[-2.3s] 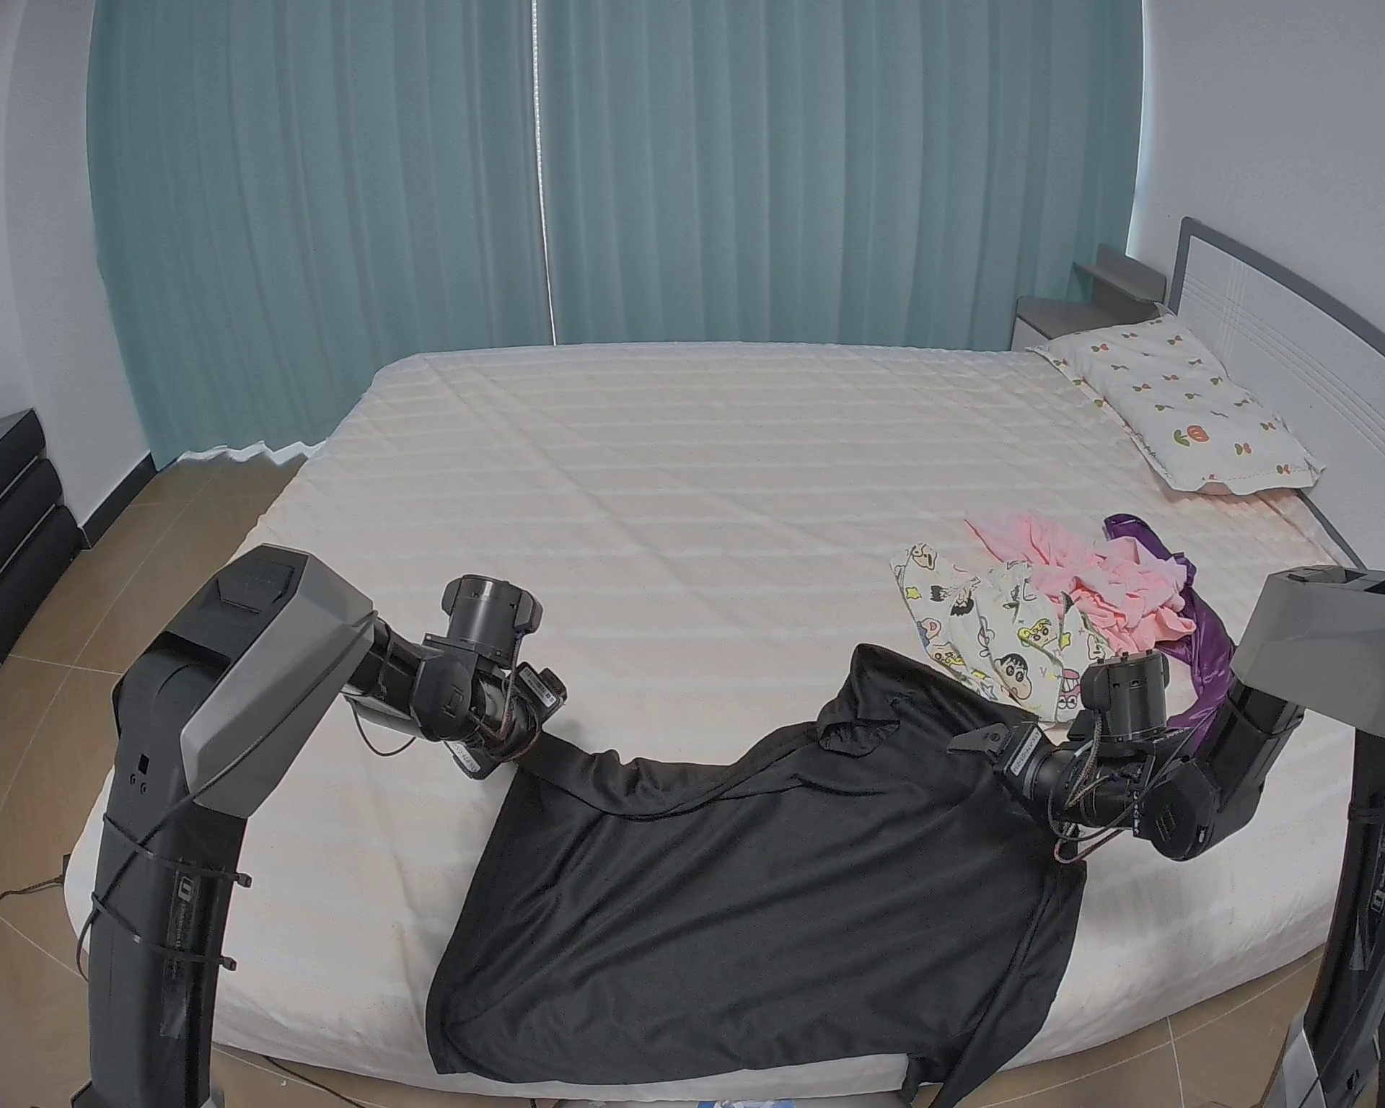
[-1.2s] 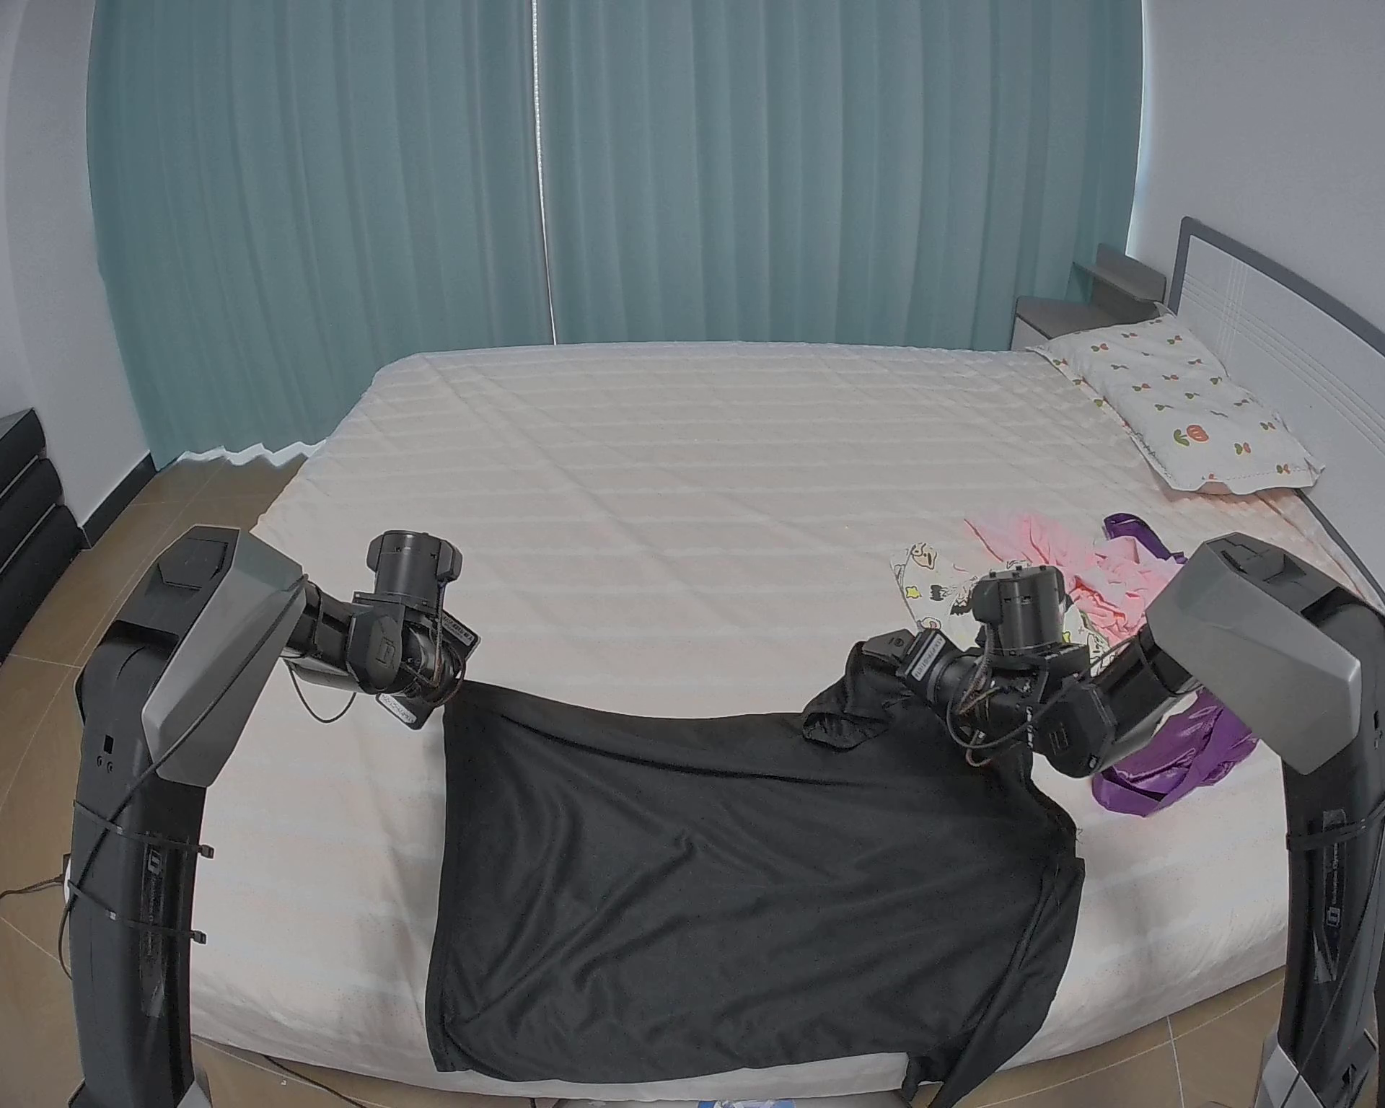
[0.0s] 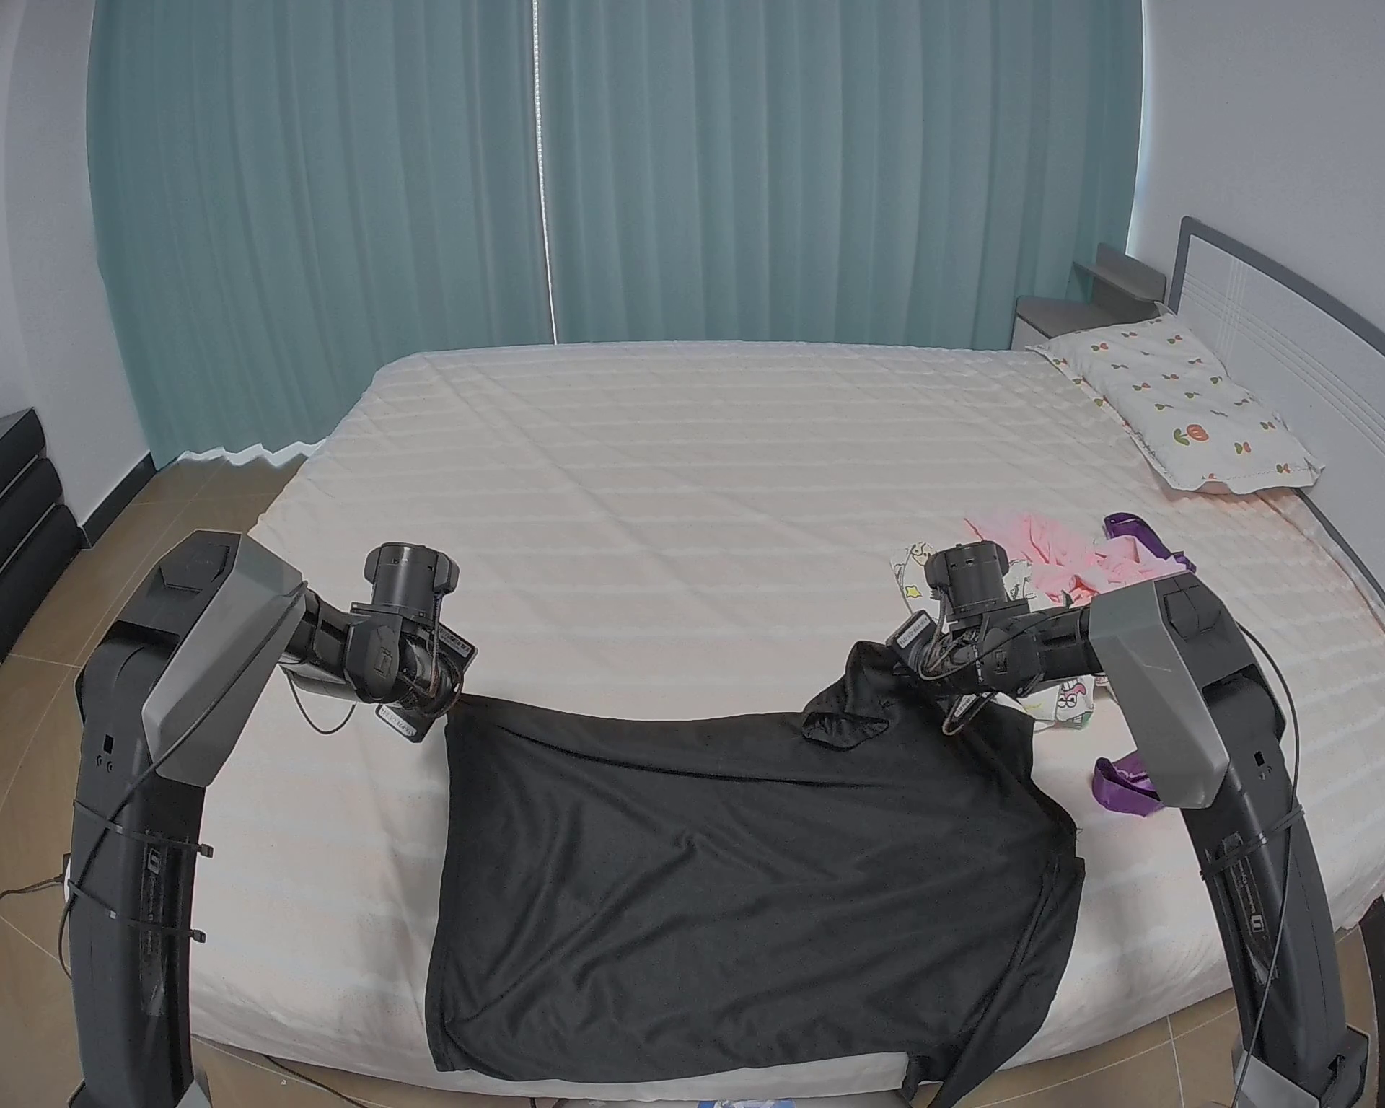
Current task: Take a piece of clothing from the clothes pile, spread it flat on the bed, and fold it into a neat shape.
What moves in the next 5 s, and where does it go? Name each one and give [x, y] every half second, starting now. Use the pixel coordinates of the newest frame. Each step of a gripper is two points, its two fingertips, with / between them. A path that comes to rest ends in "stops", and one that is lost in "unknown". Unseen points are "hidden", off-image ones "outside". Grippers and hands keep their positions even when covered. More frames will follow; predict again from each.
black T-shirt: [757, 876] [757, 876] [757, 875] [757, 874] [757, 874] [757, 874] [744, 856] [728, 834] [729, 843] stops
robot's left gripper: [448, 689]/[450, 685] [446, 686]/[449, 682] [446, 687]/[449, 683] [446, 687]/[449, 683] [445, 687]/[447, 683] [444, 685]/[446, 681] [418, 660]/[421, 656] [402, 622]/[404, 618] [395, 680]/[435, 629] [396, 683]/[440, 611] [405, 710]/[445, 626]
robot's right gripper: [910, 657]/[912, 661] [922, 595]/[959, 652] [904, 607]/[953, 671] [909, 632]/[973, 675] [907, 627]/[976, 659] [900, 664]/[965, 680] [953, 613]/[957, 615] [962, 581]/[966, 584] [950, 592]/[976, 609] [942, 565]/[1000, 610] [922, 579]/[981, 634]

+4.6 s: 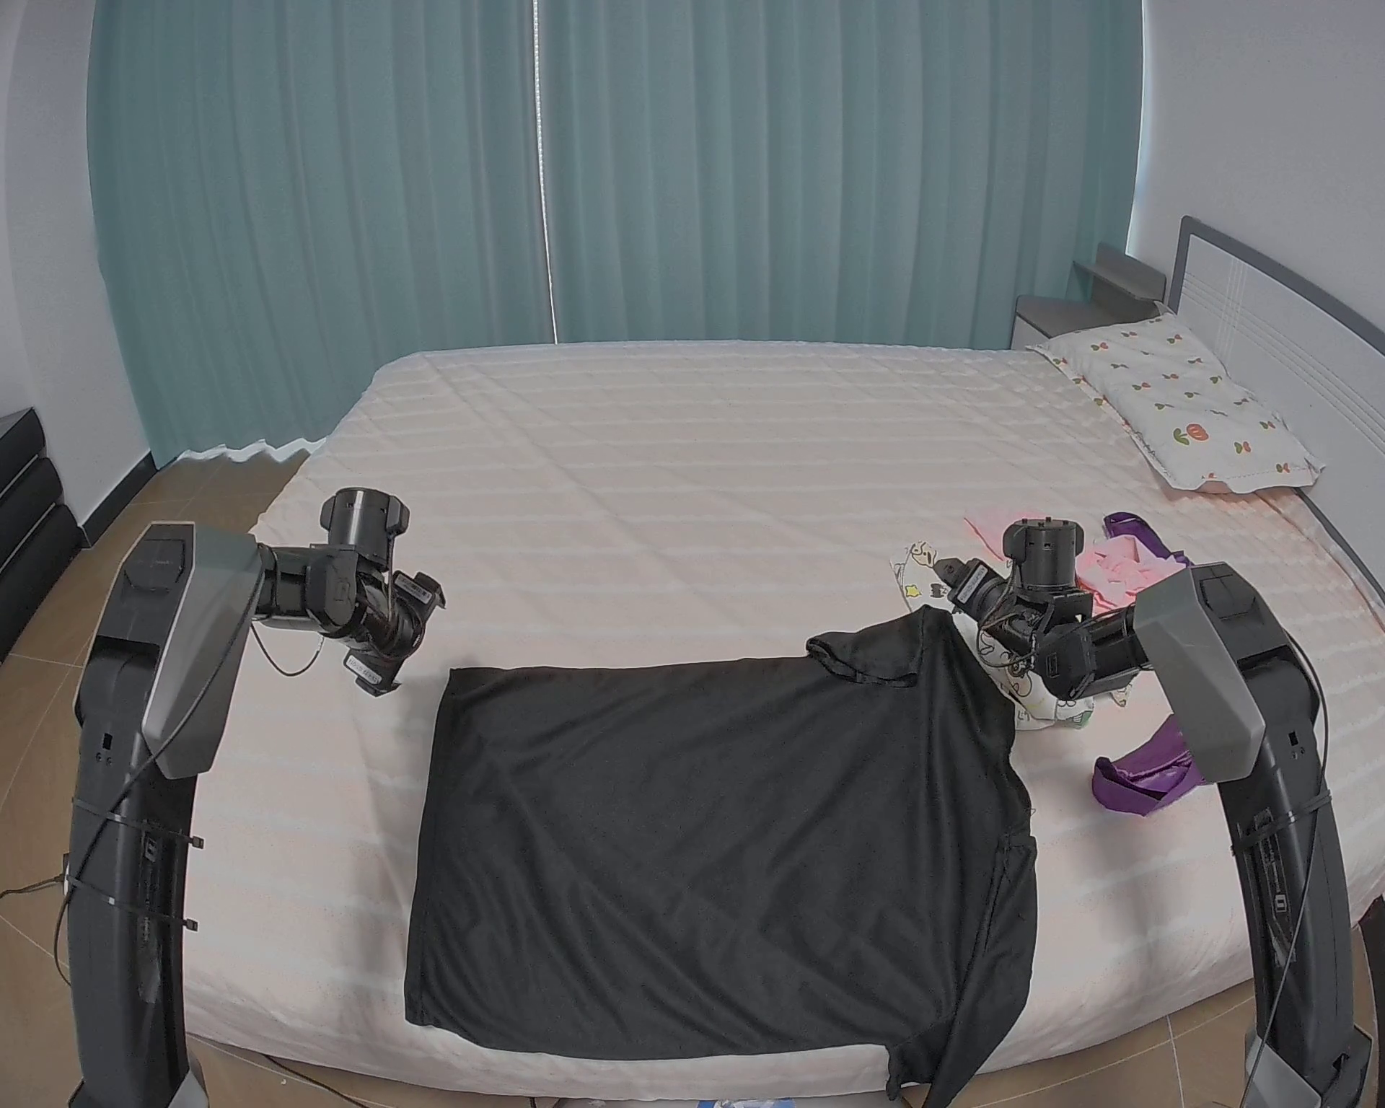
robot's left gripper: [402, 679]/[445, 603] [403, 724]/[444, 639] [408, 789]/[452, 704] [410, 802]/[454, 717] stops
robot's right gripper: [939, 560]/[996, 609] [919, 597]/[980, 651] [960, 786]/[1033, 825] [978, 856]/[1053, 884] [1041, 895]/[1045, 895] [1032, 888]/[1100, 904] [1039, 795]/[1102, 838] [1059, 823]/[1062, 825] [1017, 790]/[1083, 830] [1044, 816]/[1047, 818] [1075, 792]/[1079, 794]

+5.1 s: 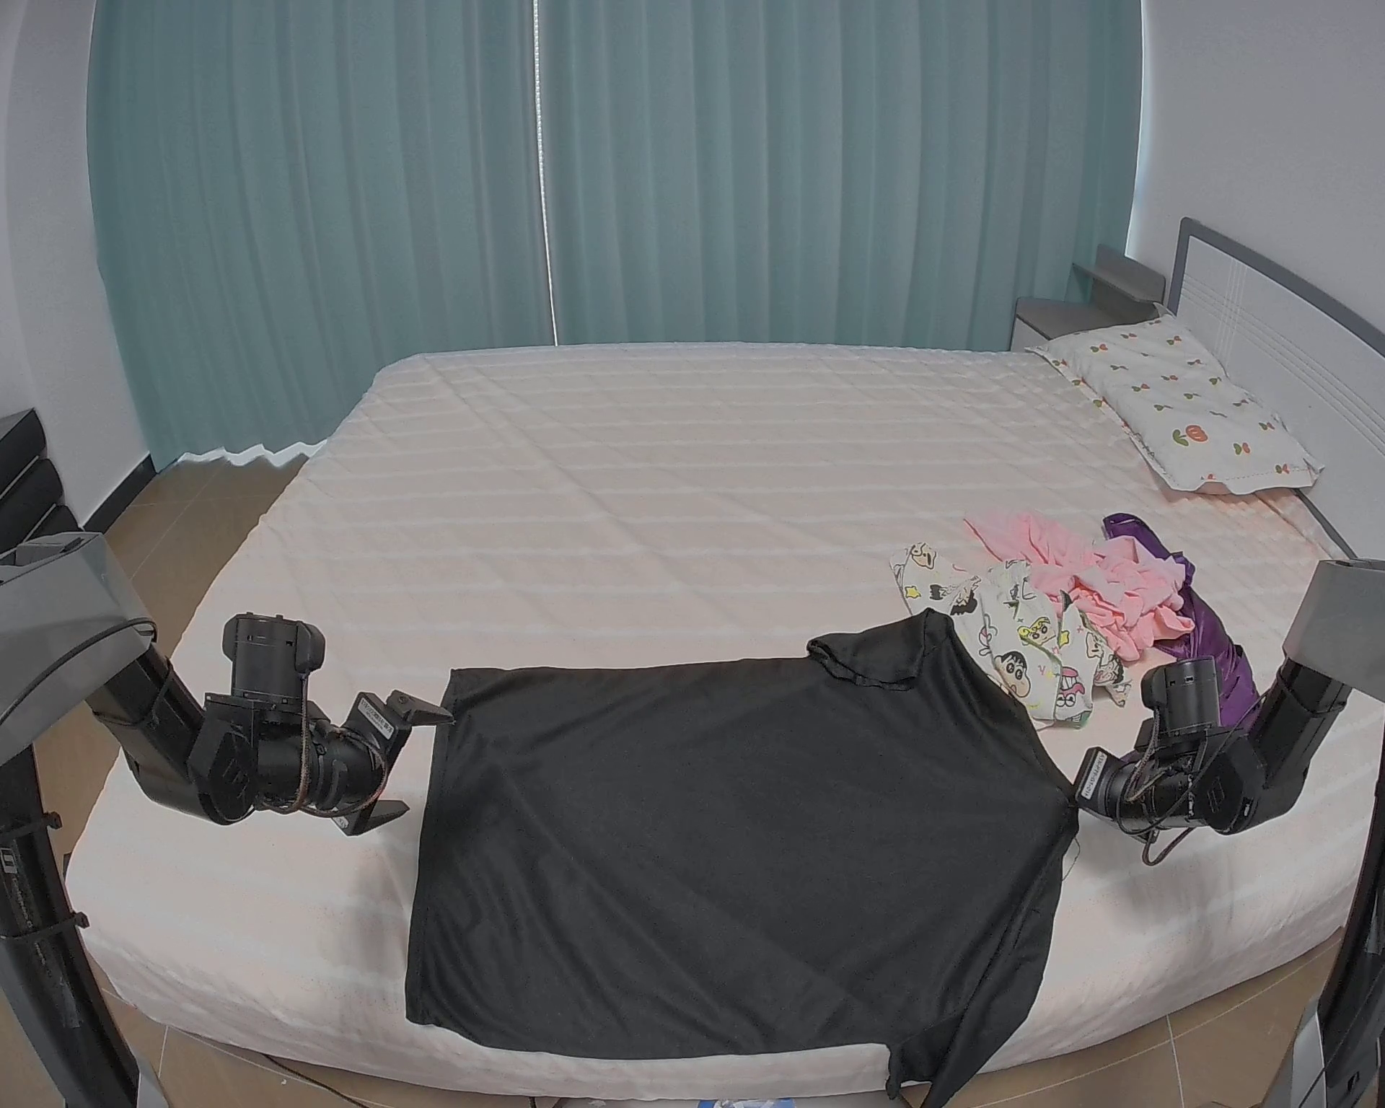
black T-shirt: [742, 851] [741, 851] [741, 852] [740, 853] [740, 860] [740, 869] [740, 868] [738, 863] [736, 847] [736, 783] [736, 775]
robot's left gripper: [406, 803]/[449, 719] [406, 803]/[448, 719] [399, 809]/[446, 730] [401, 815]/[448, 737] [401, 817]/[448, 738] [401, 820]/[448, 741] [401, 820]/[448, 742] [401, 821]/[448, 742] [401, 829]/[448, 750] [408, 846]/[466, 774] [409, 908]/[489, 862]
robot's right gripper: [1079, 794]/[1083, 796] [1051, 756]/[1114, 797] [977, 726]/[1042, 773] [917, 634]/[979, 691] [882, 635]/[943, 691] [876, 644]/[935, 698] [877, 573]/[919, 638] [904, 517]/[943, 581] [915, 625]/[967, 682] [953, 714]/[1008, 768] [963, 742]/[1017, 795]

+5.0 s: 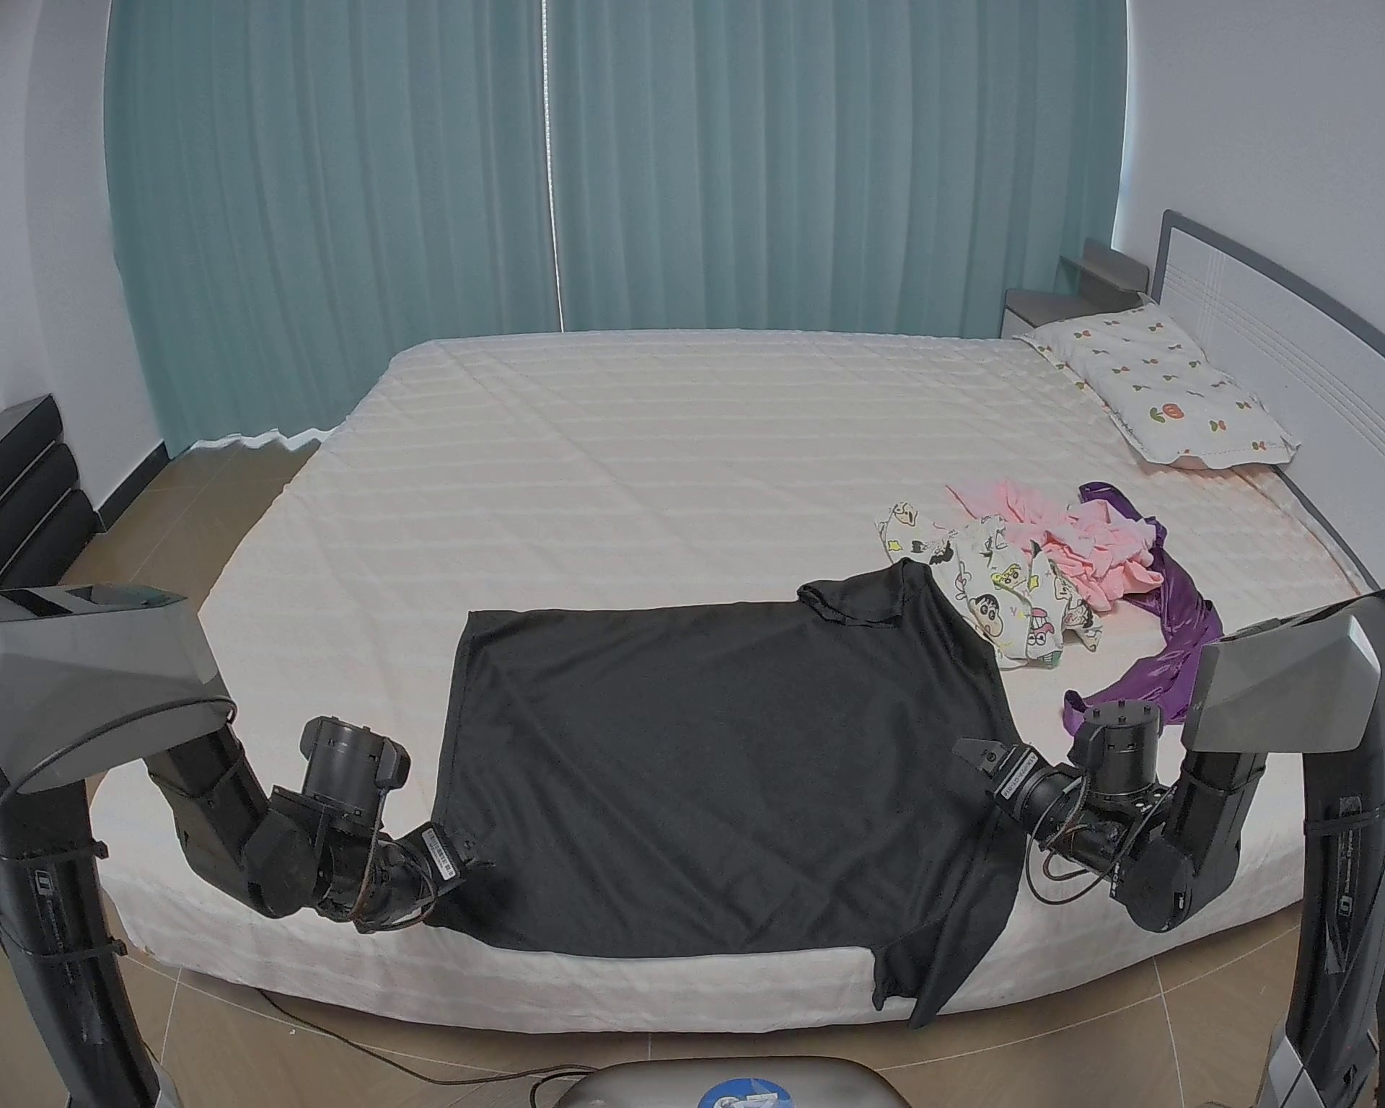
black T-shirt: [736, 775] [736, 775] [738, 772] [742, 764] [742, 759] [742, 757] [747, 759] [755, 762] [755, 762] [755, 757] [752, 747]
robot's left gripper: [409, 908]/[489, 862] [418, 910]/[502, 871] [450, 905]/[454, 903] [440, 829]/[443, 825] [416, 792]/[418, 787] stops
robot's right gripper: [963, 742]/[1017, 795] [963, 747]/[1017, 799] [964, 754]/[1019, 806] [979, 792]/[1040, 835] [969, 818]/[1038, 848] [955, 869]/[1035, 872] [1017, 887]/[1099, 881] [1073, 874]/[1147, 873] [1016, 812]/[1083, 835] [1019, 813]/[1030, 817] [1019, 710]/[1022, 712]

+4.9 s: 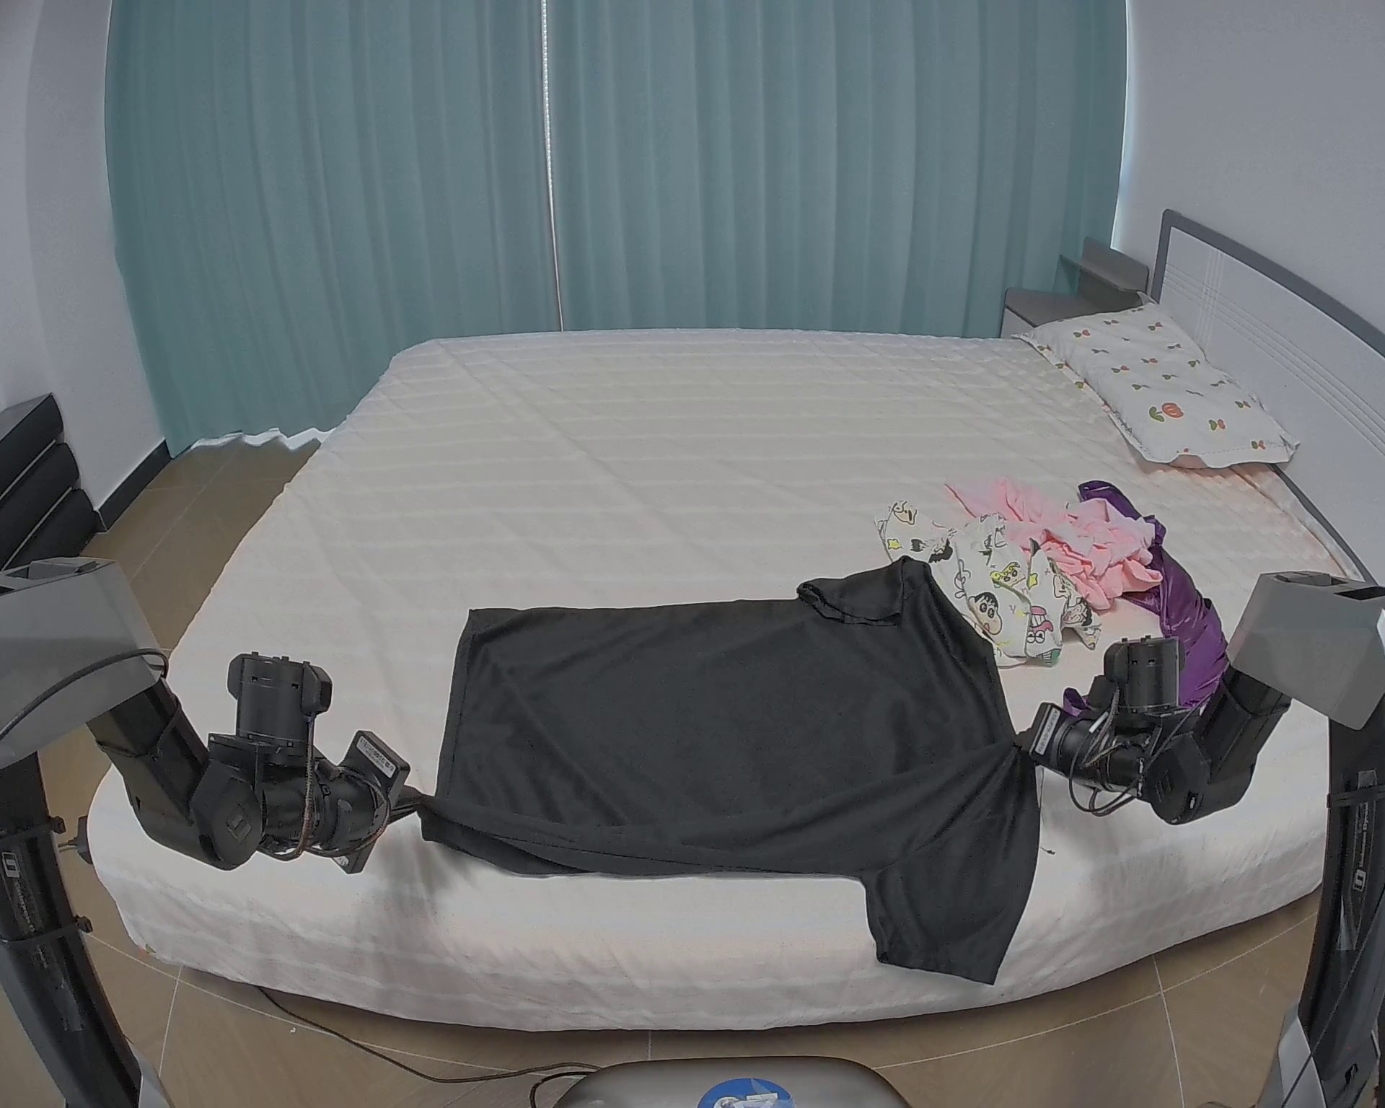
black T-shirt: [753, 749] [749, 738] [749, 738] [749, 738] [749, 738] [749, 738] [747, 748] [745, 760] [743, 772] stops
robot's left gripper: [419, 801]/[421, 797] [419, 803]/[422, 798] [422, 803]/[425, 799] [423, 803]/[425, 799] [423, 804]/[425, 799] [423, 805]/[426, 801] [411, 808]/[413, 803] [386, 838]/[390, 835] [375, 901]/[379, 900] [398, 940]/[403, 938] [439, 909]/[443, 907]
robot's right gripper: [1023, 725]/[1026, 727] [983, 694]/[1035, 723] [1008, 786]/[1069, 824] [962, 859]/[1033, 887] [947, 879]/[1020, 903] [990, 896]/[994, 897] [1056, 890]/[1060, 892] [1093, 869]/[1097, 872] [1102, 875]/[1106, 877] [1123, 896]/[1127, 897] [1119, 862]/[1122, 864]

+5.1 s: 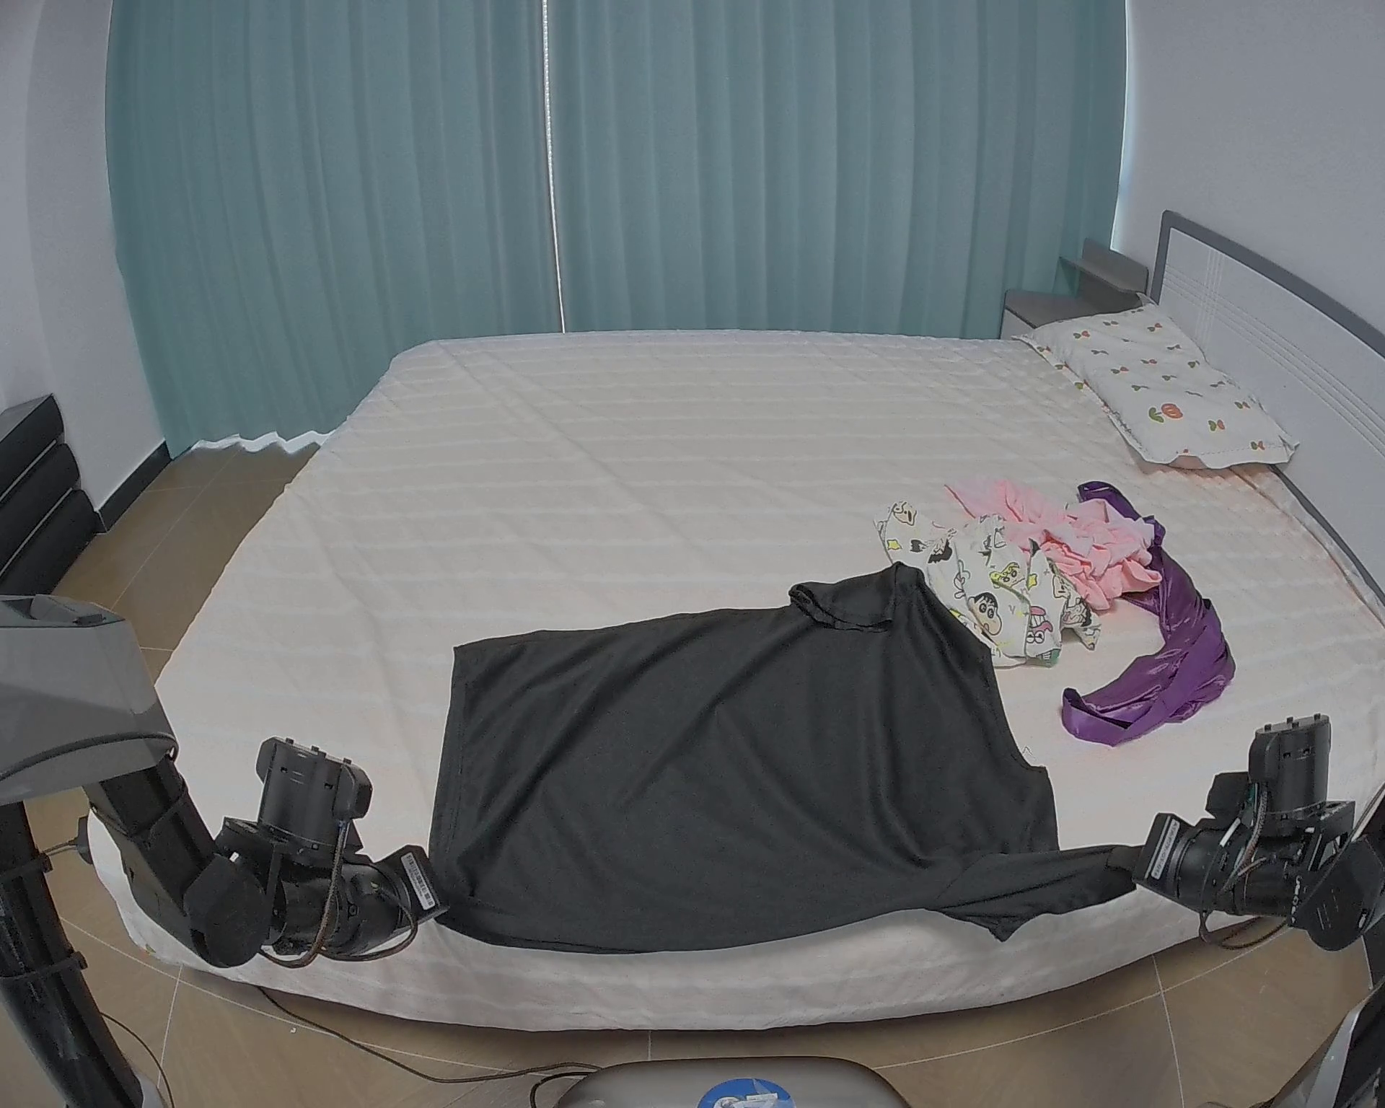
black T-shirt: [749, 779] [752, 753] [754, 742] [751, 741] [747, 740] [744, 740] [744, 742] [744, 761] [744, 781] stops
robot's left gripper: [440, 896]/[444, 893] [408, 790]/[411, 786] [403, 782]/[407, 777] [427, 760]/[431, 756] [446, 762]/[450, 758] [420, 803]/[473, 732] [423, 801]/[464, 710] stops
robot's right gripper: [1117, 842]/[1120, 844] [1100, 759]/[1104, 761] [1091, 732]/[1095, 735] [1063, 689]/[1066, 691] [1029, 689]/[1033, 691] [999, 669]/[1052, 721] [996, 682]/[1041, 753] [974, 726]/[1021, 794] [963, 722]/[1012, 784] [963, 721]/[1015, 778] [994, 760]/[997, 763]

